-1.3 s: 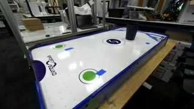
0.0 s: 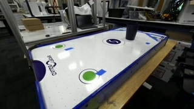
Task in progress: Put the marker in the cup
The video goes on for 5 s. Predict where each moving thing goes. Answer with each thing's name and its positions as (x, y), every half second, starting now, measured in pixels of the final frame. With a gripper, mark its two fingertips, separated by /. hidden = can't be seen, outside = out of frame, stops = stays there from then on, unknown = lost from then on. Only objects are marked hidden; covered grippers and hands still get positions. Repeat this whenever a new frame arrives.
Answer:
black robot gripper: outside outside outside outside outside (158, 17)/(175, 18) (154, 24)/(169, 26) (151, 30)/(166, 33) (152, 33)/(166, 36) (152, 35)/(166, 38) (152, 36)/(166, 39)

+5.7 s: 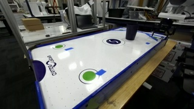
marker: (161, 39) (161, 39) (161, 39) (161, 39) (161, 39) (160, 38) (155, 38) (153, 36) (152, 33) (151, 29) (151, 15)
black robot gripper: (152, 36)/(166, 39) (150, 34)/(164, 36) (151, 34)/(164, 36) (151, 35)/(165, 37) (150, 36)/(164, 39) (148, 37)/(161, 40) (148, 37)/(157, 39) (149, 35)/(155, 37) (149, 33)/(154, 34) (150, 28)/(153, 29) (150, 14)/(153, 15)

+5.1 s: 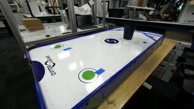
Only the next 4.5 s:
marker: (151, 13) (152, 5) (151, 4) (148, 6) (145, 9) (139, 13) (133, 16) (132, 21) hidden hidden
black robot gripper: (150, 12)/(153, 13) (151, 4)/(154, 5) (150, 4)/(153, 5) (148, 6)/(150, 7) (144, 8)/(146, 9) (138, 12)/(141, 13) (133, 15)/(135, 16) (131, 20)/(133, 21) (130, 23)/(132, 24) (129, 24)/(132, 25)

